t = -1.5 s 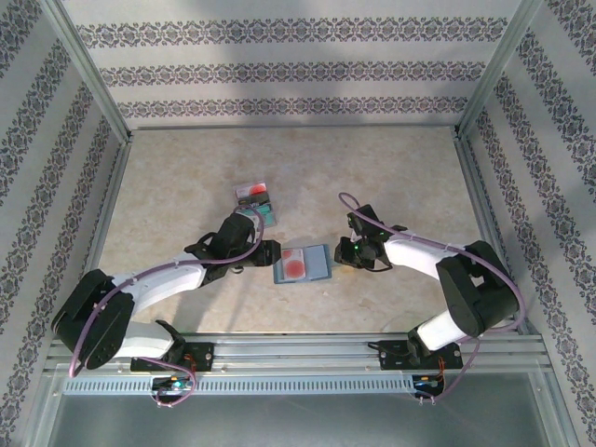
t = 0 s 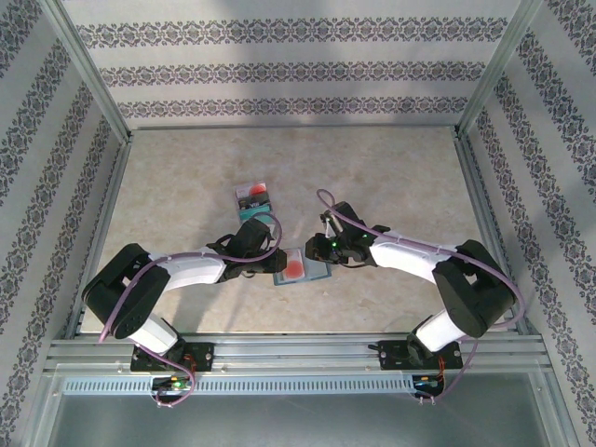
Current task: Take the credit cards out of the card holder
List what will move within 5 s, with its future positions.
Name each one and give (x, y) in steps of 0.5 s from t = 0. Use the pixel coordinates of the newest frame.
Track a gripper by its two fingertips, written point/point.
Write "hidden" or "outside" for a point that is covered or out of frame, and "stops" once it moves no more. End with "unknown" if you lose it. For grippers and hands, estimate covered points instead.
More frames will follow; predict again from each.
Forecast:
red and white card: (292, 264) (293, 263) (294, 263) (296, 262) (298, 260) (299, 258) (300, 257) (301, 256) (302, 256) (306, 254) (312, 251)
robot's left gripper: (281, 261)/(285, 262) (283, 261)/(287, 261) (283, 260)/(287, 260) (283, 260)/(287, 260) (284, 260)/(288, 260) (284, 255)/(287, 255) (286, 253)/(293, 254) (293, 257)/(298, 257) (293, 256)/(298, 257) (291, 253)/(295, 254) (289, 252)/(293, 252)
robot's right gripper: (307, 253)/(314, 254) (300, 254)/(305, 256) (303, 258)/(307, 260) (304, 257)/(305, 257) (309, 255)/(309, 255) (308, 253)/(309, 253) (308, 252)/(308, 252) (308, 250)/(310, 252) (307, 250)/(308, 251) (314, 247)/(315, 248) (318, 245)/(318, 245)

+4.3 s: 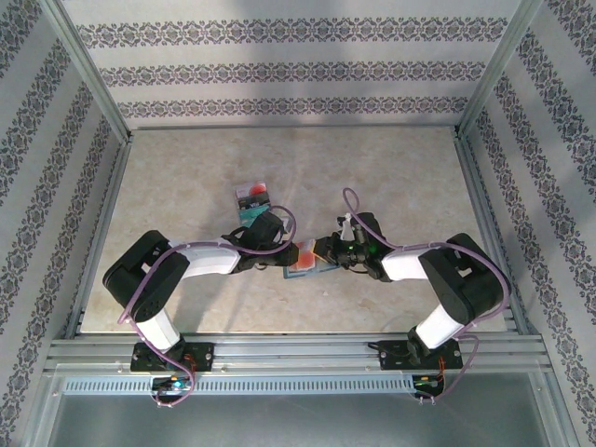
red and white card: (304, 255) (310, 251) (315, 251) (317, 247) (310, 249) (306, 254) (305, 252) (302, 237) (301, 217) (300, 215) (301, 223)
robot's left gripper: (292, 255)/(296, 255) (291, 253)/(294, 253) (284, 251)/(291, 252) (284, 233)/(301, 240) (287, 221)/(298, 232) (297, 237)/(301, 244) (300, 244)/(300, 244) (290, 230)/(290, 230) (289, 212)/(289, 212) (288, 210)/(288, 210) (290, 201)/(295, 210)
robot's right gripper: (311, 249)/(312, 250) (316, 246)/(316, 246) (323, 249)/(323, 249) (323, 240)/(323, 240) (315, 245)/(315, 245) (309, 248)/(309, 248) (309, 248)/(309, 247) (322, 238)/(332, 233) (313, 237)/(321, 232) (306, 221)/(308, 219) (309, 226)/(309, 226)

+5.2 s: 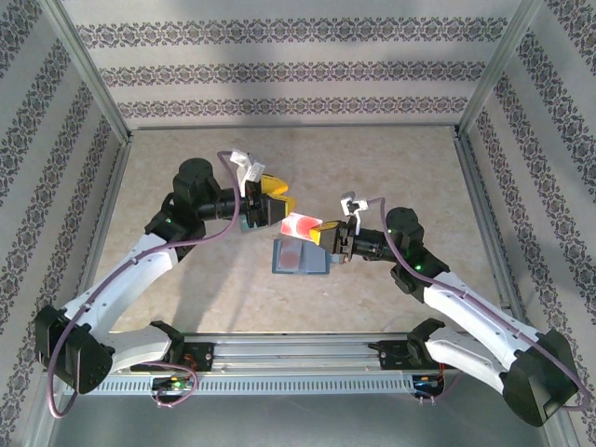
red and white card: (302, 227) (297, 241) (297, 243) (281, 221) (265, 198) (254, 189) stops
robot's left gripper: (288, 188)/(295, 202) (304, 219)/(308, 233) (300, 236)/(301, 242) (291, 235)/(291, 235) (266, 195)/(267, 196) (255, 186)/(255, 186) (252, 184)/(252, 184) (253, 189)/(253, 189) (252, 187)/(255, 195) (246, 161)/(260, 179) (258, 200)/(285, 215)
robot's right gripper: (310, 232)/(311, 232) (306, 244)/(306, 244) (306, 247)/(306, 246) (306, 248)/(318, 231) (323, 226)/(348, 220) (339, 218)/(368, 221) (343, 217)/(372, 221) (343, 217)/(372, 221) (342, 217)/(371, 221) (336, 216)/(366, 221) (343, 227)/(370, 231)

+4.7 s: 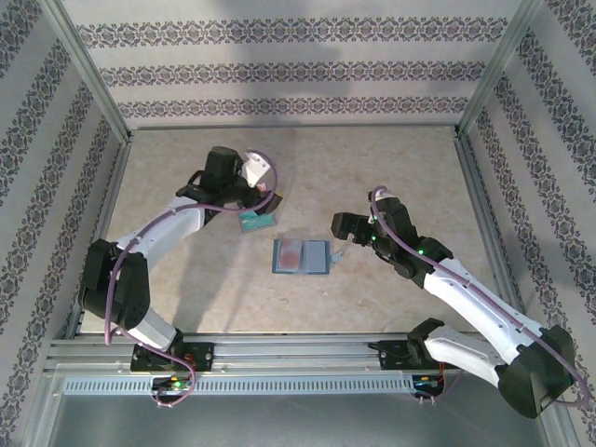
blue card holder: (301, 257) (301, 257) (301, 257) (302, 258) (306, 261) (310, 264) (313, 266) (316, 266) (319, 266) stops
red and white card: (290, 255) (290, 255) (290, 255) (290, 256) (294, 260) (298, 263) (302, 266) (305, 266) (308, 267) stops
robot's left gripper: (255, 172)/(278, 195) (243, 218)/(274, 226) (211, 232)/(244, 229) (203, 231)/(236, 225) (201, 233)/(234, 227) (221, 234)/(254, 233) (233, 237)/(266, 240) (233, 237)/(265, 239) (253, 247)/(275, 250) (285, 257)/(298, 261) (292, 261)/(299, 263)
robot's right gripper: (338, 219)/(369, 224) (331, 235)/(356, 236) (290, 248)/(307, 244) (281, 258)/(302, 252) (286, 259)/(299, 256) (304, 268)/(309, 267) (322, 268)/(328, 267) (336, 254)/(345, 253) (349, 242)/(357, 242) (324, 251)/(330, 252) (320, 259)/(326, 261)

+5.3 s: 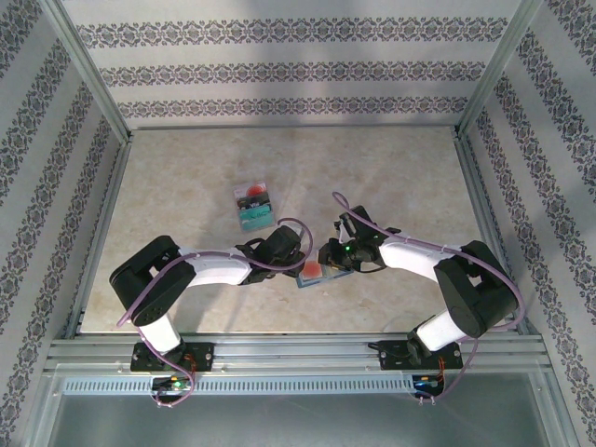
red and white card: (311, 264) (311, 264) (310, 264) (308, 262) (308, 262) (309, 260) (312, 259) (314, 258) (313, 258) (315, 258) (327, 254)
robot's right gripper: (320, 261)/(326, 263) (318, 260)/(323, 262) (316, 261)/(320, 262) (315, 259)/(317, 260) (314, 255)/(316, 257) (317, 256)/(317, 256) (322, 254)/(322, 255) (321, 253)/(322, 253) (317, 252)/(320, 254) (318, 255)/(319, 255) (332, 252)/(332, 252)

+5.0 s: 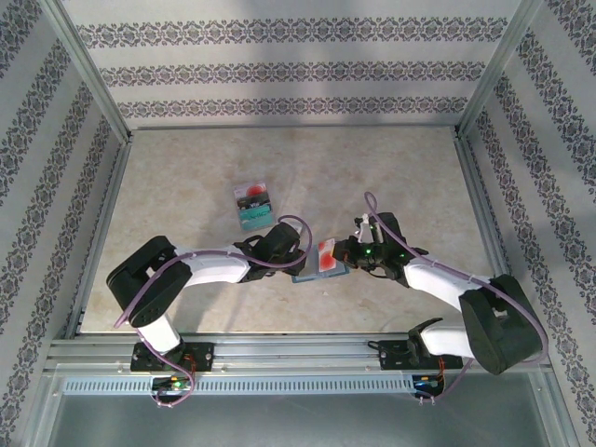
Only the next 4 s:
red and white card: (327, 255) (325, 244) (317, 251) (311, 261) (310, 261) (309, 255) (304, 238) (306, 224) (306, 229)
robot's left gripper: (296, 257)/(302, 259) (287, 237)/(306, 243) (297, 220)/(313, 234) (308, 244)/(313, 253) (305, 252)/(306, 255) (305, 253)/(305, 253) (295, 230)/(295, 230) (296, 220)/(296, 220) (291, 212)/(295, 218)
robot's right gripper: (331, 253)/(332, 253) (330, 242)/(330, 242) (322, 249)/(322, 249) (315, 258)/(315, 258) (315, 259)/(315, 259) (312, 251)/(316, 246) (314, 244)/(319, 238) (311, 234)/(312, 232) (313, 234)/(313, 234)

